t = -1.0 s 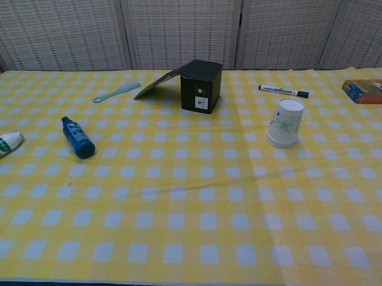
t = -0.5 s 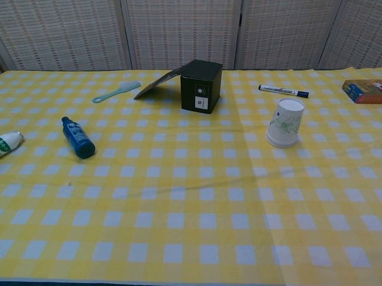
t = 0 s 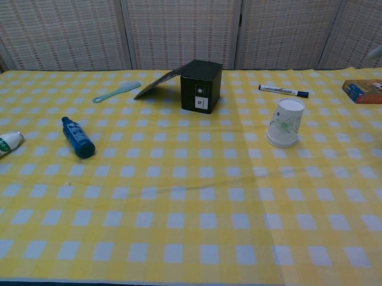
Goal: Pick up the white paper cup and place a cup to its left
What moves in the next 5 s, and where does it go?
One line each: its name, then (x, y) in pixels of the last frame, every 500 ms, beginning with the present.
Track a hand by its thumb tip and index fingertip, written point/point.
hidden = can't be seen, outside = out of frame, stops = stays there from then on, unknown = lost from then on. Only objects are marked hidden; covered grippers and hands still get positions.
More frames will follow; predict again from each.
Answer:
white paper cup: (285, 122) (285, 122) (285, 122) (285, 122) (285, 122) (287, 96) (261, 67) (223, 109) (220, 127) stops
five-fingered robot hand: (381, 93)/(368, 57) (315, 102)/(291, 76) (307, 114)/(286, 89) (299, 117)/(283, 99) (295, 116)/(283, 101) (299, 89)/(286, 73) (279, 59)/(263, 39) (230, 103)/(222, 86) (225, 122)/(217, 105) (230, 108)/(214, 73) (297, 81)/(270, 18)

